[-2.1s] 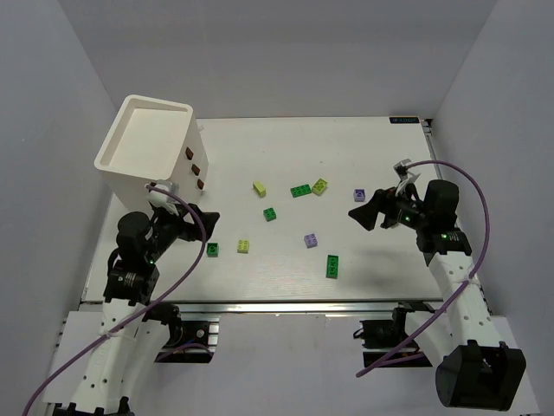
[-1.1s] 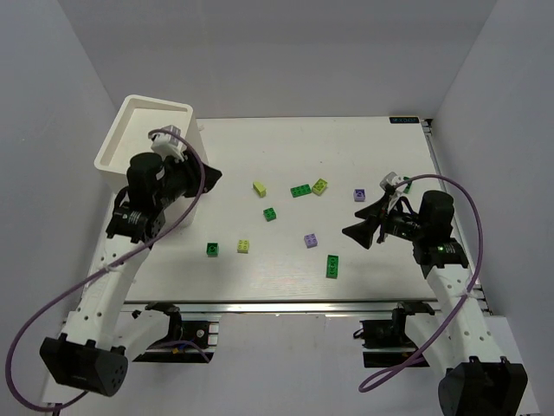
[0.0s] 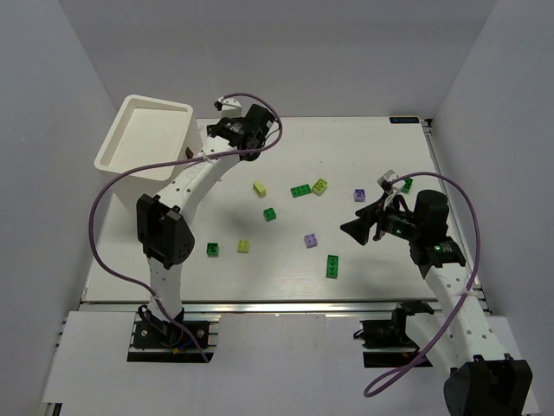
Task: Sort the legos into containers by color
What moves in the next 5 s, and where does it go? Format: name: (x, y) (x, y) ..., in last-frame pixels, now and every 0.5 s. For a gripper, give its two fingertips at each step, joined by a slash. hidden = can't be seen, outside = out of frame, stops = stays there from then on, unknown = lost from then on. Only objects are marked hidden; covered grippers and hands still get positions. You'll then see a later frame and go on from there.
white drawer with brown handle: (159, 149) (159, 149) (159, 149) (159, 149) (159, 149) (159, 149) (159, 149) (159, 149) (162, 149) (179, 150) (188, 151)
robot's left gripper: (209, 157)/(221, 155) (197, 159)/(214, 157) (197, 162)/(211, 159) (189, 159)/(202, 156) (189, 161)/(200, 158) (189, 157)/(199, 154) (190, 155)/(194, 154) (190, 157)/(190, 157) (194, 157)/(194, 157) (216, 156)/(216, 156) (227, 160)/(233, 160)

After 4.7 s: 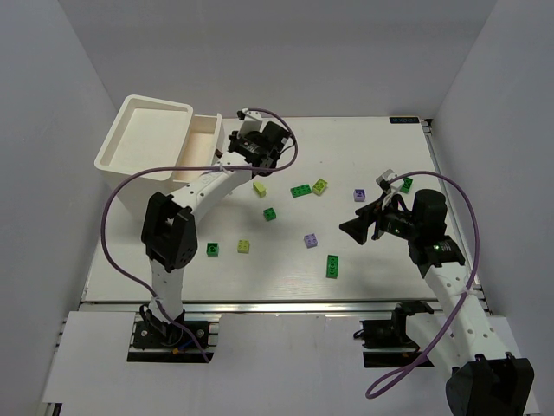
robot's left gripper: (226, 158)/(226, 158) (230, 164)/(253, 165) (257, 183)/(262, 184) (242, 250)/(255, 250) (219, 257)/(238, 254) (206, 260)/(227, 256) (200, 256)/(223, 251) (198, 252)/(221, 249) (204, 249)/(221, 247) (211, 248)/(221, 247) (244, 239)/(253, 241)
robot's right gripper: (339, 225)/(354, 212) (338, 226)/(354, 212) (340, 232)/(344, 223) (337, 235)/(344, 222) stops

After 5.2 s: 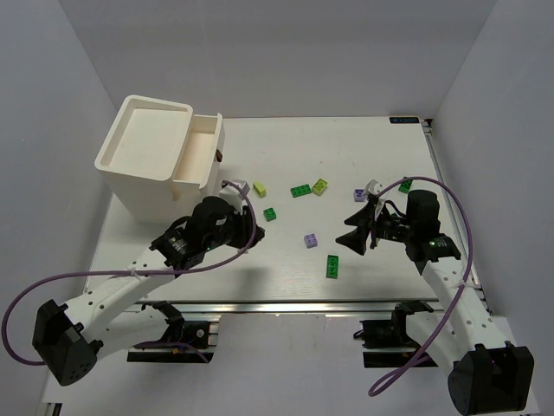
robot's left gripper: (253, 230)/(262, 232) (238, 156)/(250, 157) (205, 149)/(217, 149) (192, 153)/(204, 153) (184, 156)/(205, 155) (228, 179)/(237, 179) (247, 229)/(258, 231) (243, 238)/(256, 241) (234, 238)/(249, 243) (230, 235)/(245, 242) (228, 234)/(242, 241)
robot's right gripper: (335, 238)/(343, 222) (335, 238)/(343, 222) (335, 239)/(343, 223) (335, 239)/(343, 223) (335, 240)/(343, 222) (335, 240)/(344, 223) (338, 260)/(343, 235) (349, 278)/(334, 255) (344, 277)/(326, 262) (335, 272)/(320, 262) (335, 272)/(324, 265)

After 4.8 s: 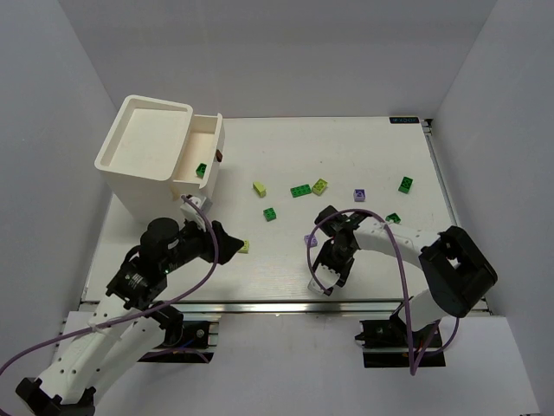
long green brick: hidden hidden (270, 205) (233, 172) (196, 146) (193, 166) (183, 170) stops
robot's left gripper: (229, 234)/(244, 242) (223, 231)/(238, 240) (212, 230)/(226, 241) (195, 226)/(211, 235) (191, 224)/(208, 231) (191, 223)/(208, 230) (221, 223)/(229, 225) (266, 209)/(280, 208) (270, 209)/(291, 207) (261, 212)/(283, 210) (259, 211)/(279, 207)
robot's right gripper: (335, 271)/(322, 264) (334, 273)/(325, 268) (302, 252)/(298, 242) (223, 169)/(227, 159) (192, 151)/(197, 142) (187, 158)/(195, 145) (236, 167)/(240, 162) (312, 222)/(323, 211) (328, 221)/(340, 210) (332, 219)/(344, 208) (333, 219)/(344, 208)

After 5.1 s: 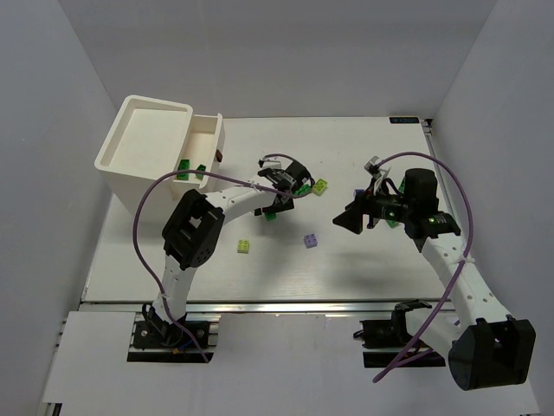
small green brick: (270, 214) (270, 214) (267, 209) (243, 192) (219, 175) (198, 160) hidden (196, 161) stops
robot's left gripper: (259, 211)/(278, 207) (262, 215)/(276, 213) (269, 211)/(278, 210) (246, 139)/(258, 138) (197, 143)/(208, 143) (189, 152)/(206, 150) (231, 168)/(234, 168) (245, 212)/(256, 215) (243, 212)/(255, 218) stops
robot's right gripper: (333, 219)/(344, 208) (334, 220)/(345, 209) (336, 219)/(346, 209) (336, 219)/(346, 209) (336, 220)/(346, 210) (336, 221)/(346, 210) (342, 216)/(351, 208) (366, 209)/(390, 202) (384, 229)/(405, 221) (387, 223)/(401, 217) (377, 221)/(383, 217)

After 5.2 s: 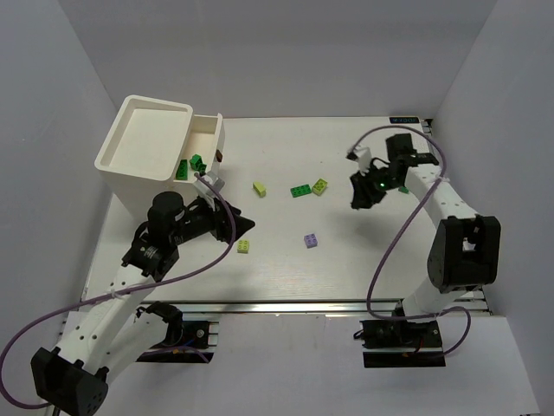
small green brick: hidden (264, 167) (195, 152) hidden (206, 151) hidden (206, 151) stops
robot's left gripper: (242, 211)/(254, 222) (227, 209)/(243, 222) (207, 211)/(227, 223) (205, 211)/(225, 222) (234, 204)/(237, 205) (257, 190)/(272, 192) (284, 178)/(299, 185) (295, 173)/(307, 185) (295, 180)/(307, 192) (296, 184)/(307, 195) (299, 188)/(305, 193)
robot's right gripper: (350, 206)/(355, 200) (246, 157)/(249, 148) (189, 156)/(192, 147) (186, 162)/(193, 147) (261, 144)/(264, 141) (323, 226)/(329, 208) (336, 222)/(338, 218) stops

